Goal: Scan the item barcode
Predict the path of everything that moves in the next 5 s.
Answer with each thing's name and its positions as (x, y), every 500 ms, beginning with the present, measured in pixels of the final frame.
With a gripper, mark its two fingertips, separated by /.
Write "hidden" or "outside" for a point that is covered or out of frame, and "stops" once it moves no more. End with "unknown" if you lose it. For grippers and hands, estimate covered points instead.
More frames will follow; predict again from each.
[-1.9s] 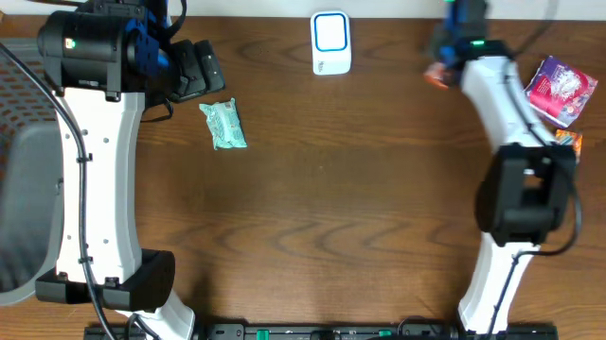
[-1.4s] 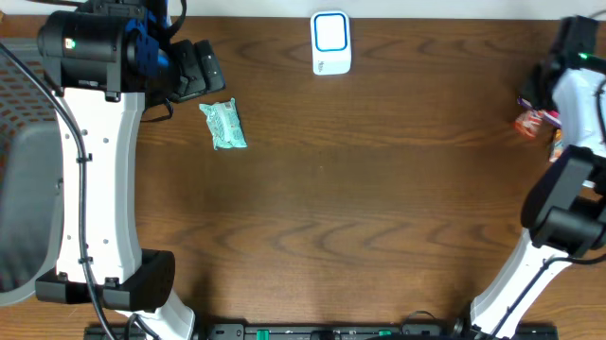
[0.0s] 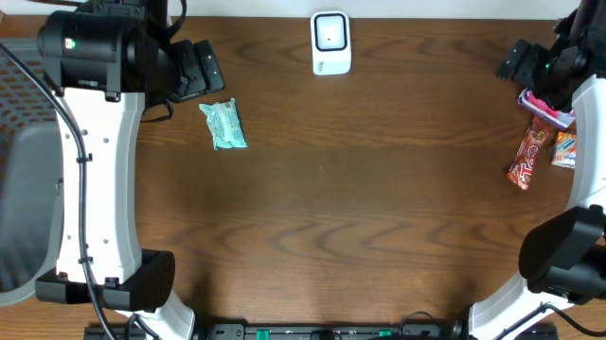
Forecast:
teal wipes packet: (223, 124) (223, 124) (223, 124) (223, 124) (223, 124) (223, 124) (223, 124) (245, 124) (258, 116) stops
left gripper: (147, 94)/(216, 77) (147, 94)/(216, 77) (147, 94)/(217, 77) (162, 91)/(228, 76) (182, 94)/(242, 83) (197, 103)/(251, 97) (200, 113)/(247, 106) (225, 123)/(272, 123) (268, 127)/(314, 143) (230, 118)/(280, 96) (217, 106)/(262, 74)

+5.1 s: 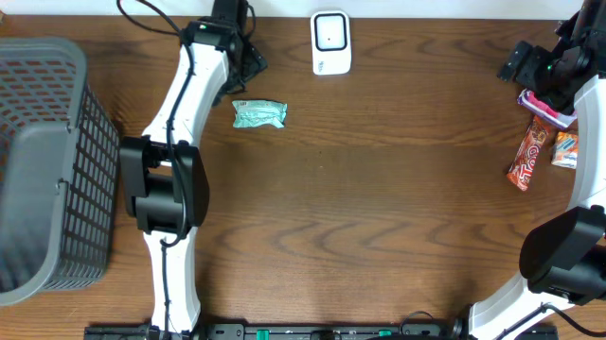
teal wipes packet: (259, 114) (259, 114) (267, 121) (296, 124) (303, 125) (294, 127) (303, 149) (317, 184) stops
left gripper: (216, 104)/(260, 72) (220, 95)/(259, 88) (233, 111)/(264, 108) (274, 131)/(305, 136) (270, 111)/(307, 112) (249, 92)/(287, 88) (275, 124)/(306, 122) (268, 132)/(310, 131) (211, 111)/(271, 108) (193, 123)/(252, 118) (193, 123)/(252, 118)
right gripper: (502, 77)/(551, 107) (502, 77)/(551, 107) (502, 77)/(551, 107) (502, 77)/(551, 107) (502, 77)/(551, 107) (502, 77)/(551, 107) (502, 77)/(551, 107) (502, 77)/(551, 107) (498, 78)/(548, 109) (443, 108)/(494, 132) (358, 157)/(406, 166)

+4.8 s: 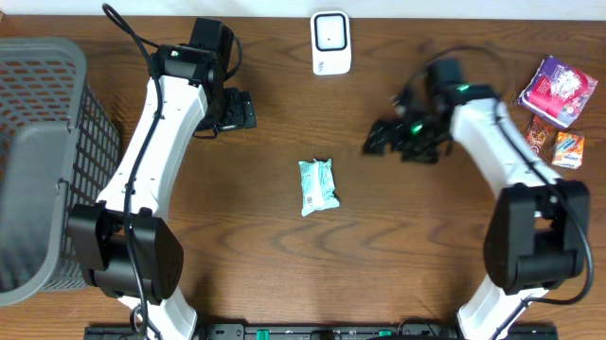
teal wipes packet: (318, 187) (318, 187) (318, 187) (323, 188) hidden hidden (367, 170) (367, 170) (367, 170) (367, 170) (369, 158)
right gripper: (367, 151)/(420, 161) (343, 167)/(383, 173) (319, 183)/(346, 186) (319, 184)/(337, 186) (340, 173)/(355, 175) (344, 166)/(366, 163) (336, 158)/(378, 151) (359, 144)/(415, 141) (355, 163)/(406, 160) (354, 175)/(391, 173) (361, 164)/(378, 163)

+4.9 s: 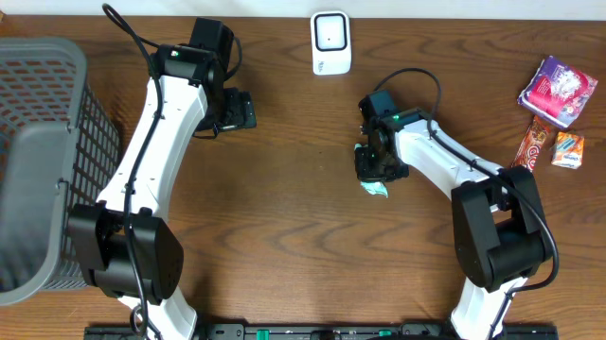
teal wipes packet: (371, 170) (359, 109) hidden hidden hidden hidden hidden (544, 90) (530, 120) (507, 132) (507, 132)
right gripper: (364, 176)/(381, 175) (351, 117)/(367, 116) (334, 70)/(350, 69) (322, 50)/(337, 48) (322, 46)/(337, 44) (331, 43)/(347, 42) (417, 50)/(432, 51) (530, 73)/(550, 80) (529, 91)/(563, 106) (525, 82)/(572, 110) (514, 67)/(567, 102)

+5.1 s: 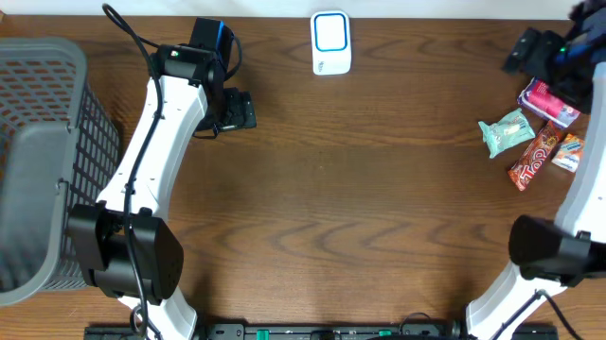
right gripper: (508, 68)/(562, 102) (464, 100)/(540, 113) (445, 159)/(516, 168) (438, 207)/(508, 218) (436, 221)/(506, 230) (424, 191)/(485, 185) (410, 198)/(464, 181) (426, 193)/(484, 182) (433, 193)/(490, 189) (439, 193)/(495, 190) (439, 193)/(495, 190)

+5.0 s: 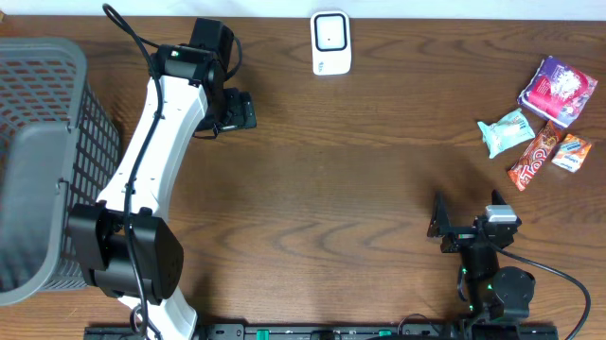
left gripper: (193, 123)/(252, 118) (193, 123)/(252, 118) (192, 127)/(250, 123) (193, 157)/(251, 155) (186, 161)/(243, 159) (175, 166)/(234, 165) (160, 172)/(218, 170) (154, 180)/(209, 177) (153, 182)/(207, 180) (158, 186)/(212, 185) (163, 191)/(216, 190)

